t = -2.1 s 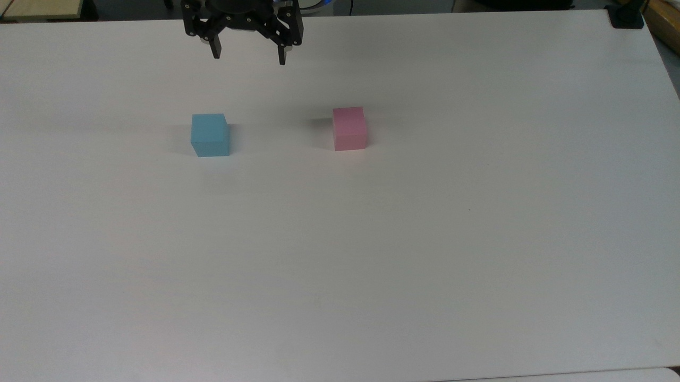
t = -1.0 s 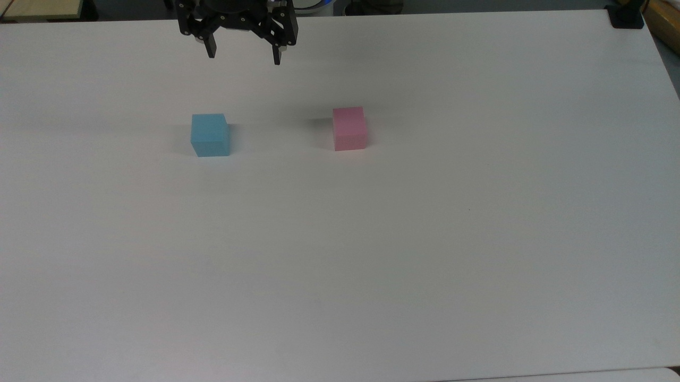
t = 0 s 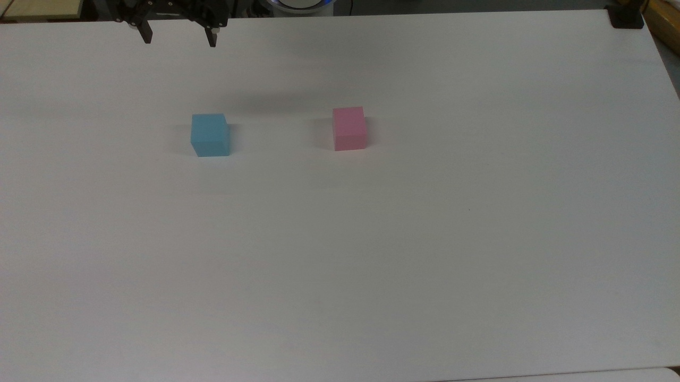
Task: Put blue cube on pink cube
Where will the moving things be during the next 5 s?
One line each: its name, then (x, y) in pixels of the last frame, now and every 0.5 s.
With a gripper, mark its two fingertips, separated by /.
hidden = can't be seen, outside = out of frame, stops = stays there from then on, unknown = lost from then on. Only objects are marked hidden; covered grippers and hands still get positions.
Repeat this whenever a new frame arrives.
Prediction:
blue cube: (210, 135) (210, 135) (210, 135) (210, 135) (210, 135) (210, 135) (207, 134) (205, 125) (203, 106) (225, 96) (293, 88)
gripper: (154, 39)/(212, 43) (180, 72)/(231, 73) (176, 106)/(223, 109) (179, 118)/(225, 120) (185, 134)/(230, 133) (192, 144)/(226, 143) (194, 145)/(223, 144) (187, 133)/(219, 131) (186, 107)/(221, 106) (198, 97)/(234, 98) (289, 99)/(324, 98)

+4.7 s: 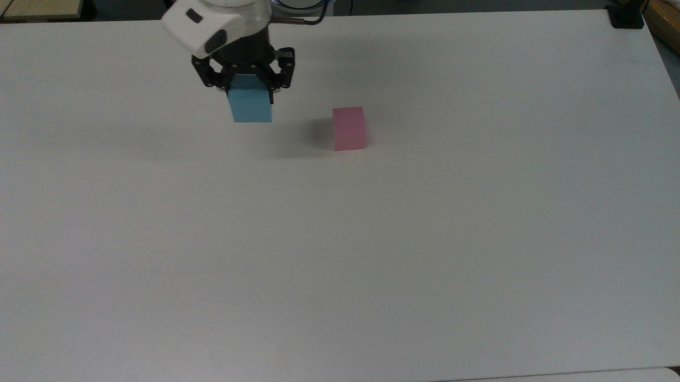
blue cube: (250, 98) (321, 81) (339, 74) (347, 93) (354, 109) stops
gripper: (229, 100)/(265, 100) (310, 87)/(344, 86) (321, 72)/(353, 70) (330, 103)/(360, 101) (340, 118)/(370, 116) (344, 119)/(373, 118) (344, 120)/(373, 117) (343, 121)/(372, 117) (330, 117)/(375, 112) (328, 102)/(375, 97) (320, 71)/(371, 67)

